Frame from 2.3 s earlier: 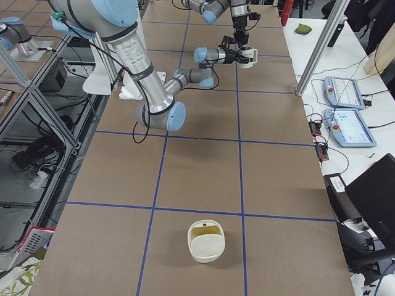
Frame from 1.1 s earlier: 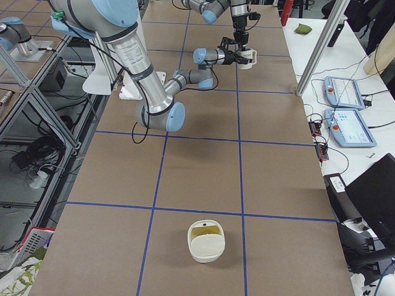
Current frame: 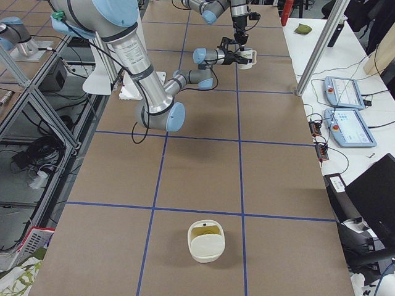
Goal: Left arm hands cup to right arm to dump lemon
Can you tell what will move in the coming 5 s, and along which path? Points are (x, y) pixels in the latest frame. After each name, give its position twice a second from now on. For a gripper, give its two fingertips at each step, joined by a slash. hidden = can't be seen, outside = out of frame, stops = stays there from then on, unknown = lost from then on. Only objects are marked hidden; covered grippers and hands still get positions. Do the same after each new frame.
white mug: (246, 59) (246, 58) (247, 58) (247, 58) (247, 57) (248, 56) (247, 55) (245, 54) (235, 47) (225, 40) (218, 35)
robot's left gripper: (241, 54)/(241, 54) (241, 54)/(241, 54) (241, 54)/(242, 54) (242, 53)/(242, 53) (242, 53)/(242, 53) (242, 51)/(243, 51) (242, 50)/(243, 50) (240, 49)/(240, 49) (231, 40)/(231, 41) (222, 33)/(222, 33) (217, 28)/(217, 28)
robot's right gripper: (243, 57)/(251, 61) (242, 58)/(251, 62) (239, 58)/(248, 63) (233, 58)/(242, 63) (231, 61)/(240, 67) (237, 69)/(245, 77) (244, 70)/(251, 80) (246, 79)/(253, 91) (248, 98)/(257, 110) (247, 119)/(257, 134) (245, 129)/(255, 144)

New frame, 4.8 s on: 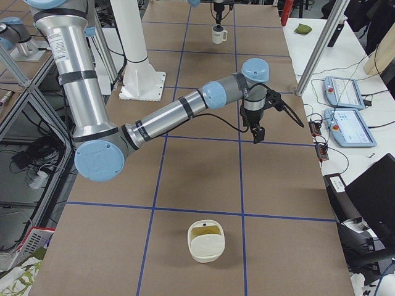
robot's left gripper: (218, 29)/(218, 29) (216, 29)/(216, 29) (218, 29)/(217, 31) (223, 17)/(221, 23) outside/(223, 3) outside stops
robot's right gripper: (246, 127)/(256, 143) (244, 131)/(254, 147) (243, 133)/(253, 148) (243, 136)/(252, 152) (241, 147)/(249, 164) (238, 159)/(245, 176) (231, 165)/(236, 183) (227, 168)/(232, 186) (218, 181)/(220, 202) (209, 190)/(210, 211) (210, 192)/(212, 213)

